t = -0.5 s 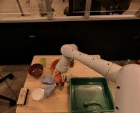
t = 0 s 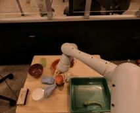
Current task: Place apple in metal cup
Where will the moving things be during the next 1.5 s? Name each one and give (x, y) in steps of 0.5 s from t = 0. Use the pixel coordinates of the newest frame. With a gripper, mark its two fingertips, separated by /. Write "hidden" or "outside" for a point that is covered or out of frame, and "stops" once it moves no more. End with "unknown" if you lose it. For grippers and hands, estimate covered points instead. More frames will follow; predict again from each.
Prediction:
robot's right gripper: (58, 80)/(57, 80) (60, 82)/(58, 81) (64, 84)/(54, 79) (66, 84)/(52, 78)

